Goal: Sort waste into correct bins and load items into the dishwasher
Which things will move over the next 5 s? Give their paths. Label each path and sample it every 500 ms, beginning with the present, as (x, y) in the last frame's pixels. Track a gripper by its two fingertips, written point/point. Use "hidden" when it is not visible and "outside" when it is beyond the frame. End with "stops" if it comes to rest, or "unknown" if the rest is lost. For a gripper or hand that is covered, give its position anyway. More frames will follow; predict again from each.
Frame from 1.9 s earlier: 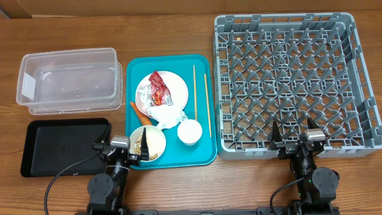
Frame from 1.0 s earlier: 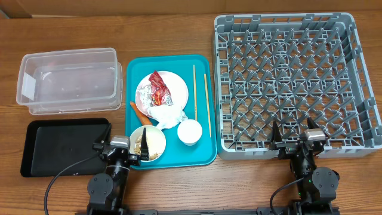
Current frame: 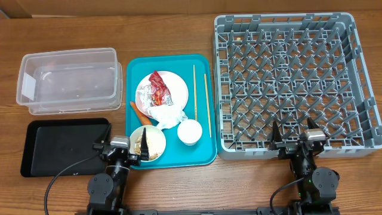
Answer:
red snack wrapper: (159, 90) (159, 90) (159, 90) (159, 90) (159, 90) (159, 90) (159, 90) (158, 92) (140, 80) (103, 69) (62, 81)
robot's left gripper: (111, 124)/(144, 128) (110, 124)/(143, 128) (113, 120)/(147, 128) (106, 90)/(145, 103) (133, 76)/(163, 80) (142, 80)/(168, 75) (144, 77)/(170, 71) (155, 76)/(158, 75) (153, 57)/(153, 57) (90, 49)/(90, 49) (45, 65)/(45, 65)

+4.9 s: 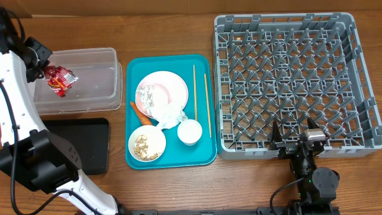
red snack wrapper: (60, 79) (71, 90) (83, 95) (86, 96) (86, 96) (86, 96) (86, 96) (86, 96) (86, 96) hidden hidden
crumpled white napkin: (168, 116) (168, 116) (168, 116) (168, 116) (168, 116) (168, 116) (168, 116) (169, 116) (170, 116) (157, 91) (129, 71)
robot's left gripper: (44, 65)/(44, 65) (52, 80)/(61, 68) (45, 82)/(64, 58) (104, 65)/(131, 51) (144, 83)/(175, 80) (144, 97)/(173, 96) (146, 104)/(173, 102) (148, 107)/(172, 106) (158, 108)/(161, 108) (162, 92)/(162, 92) (113, 57)/(113, 57)

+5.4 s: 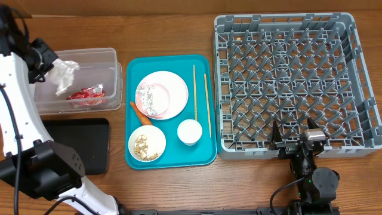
crumpled white napkin: (63, 75) (56, 80) (64, 82) (73, 82) stops
robot's left gripper: (51, 66)/(51, 66) (40, 72)/(41, 71) (27, 84)/(50, 61) (68, 85)/(93, 64) (111, 78)/(142, 69) (124, 78)/(145, 74) (131, 82)/(148, 79) (134, 85)/(150, 81) (139, 96)/(155, 92) (144, 96)/(160, 92) (140, 97)/(162, 92)

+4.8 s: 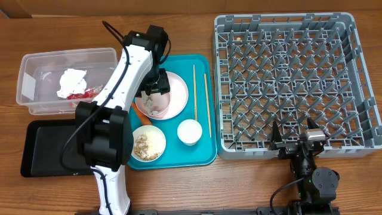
crumpled silver foil: (147, 99) (147, 99) (147, 99) (148, 100) (149, 102) (147, 95) (126, 71) (95, 72) (105, 81) (101, 84) (101, 84)
robot's left gripper: (141, 96)/(161, 93) (141, 97)/(164, 93) (146, 98)/(159, 95) (145, 102)/(160, 99) (148, 107)/(155, 106) (148, 97)/(148, 97) (121, 69)/(121, 69) (93, 69)/(93, 69) (94, 73)/(99, 69) (100, 72)/(100, 72) (111, 85)/(111, 85)

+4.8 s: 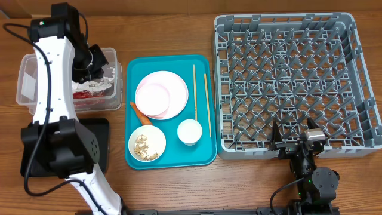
robot's left gripper: (102, 77)/(102, 77) (133, 92)/(133, 92) (163, 102)/(163, 102) (150, 119)/(150, 119) (152, 108)/(159, 107) (149, 118)/(167, 113) (152, 128)/(165, 123) (153, 132)/(164, 128) (155, 135)/(166, 130) (159, 135)/(170, 131) (159, 137)/(171, 132)

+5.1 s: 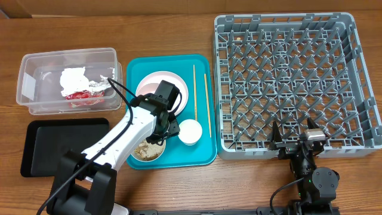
white bowl with food scraps: (147, 143) (147, 143) (147, 143) (147, 144) (145, 146) (146, 140) (141, 126) (121, 122) (93, 125) (69, 128) (62, 130)
robot's left gripper: (160, 137)/(171, 132) (160, 138)/(170, 134) (160, 138)/(169, 134) (161, 139)/(168, 137) (163, 141)/(163, 141) (161, 141)/(161, 141) (157, 127)/(157, 127) (139, 115)/(139, 115) (107, 113)/(107, 113) (80, 119)/(80, 119) (67, 119)/(67, 119)

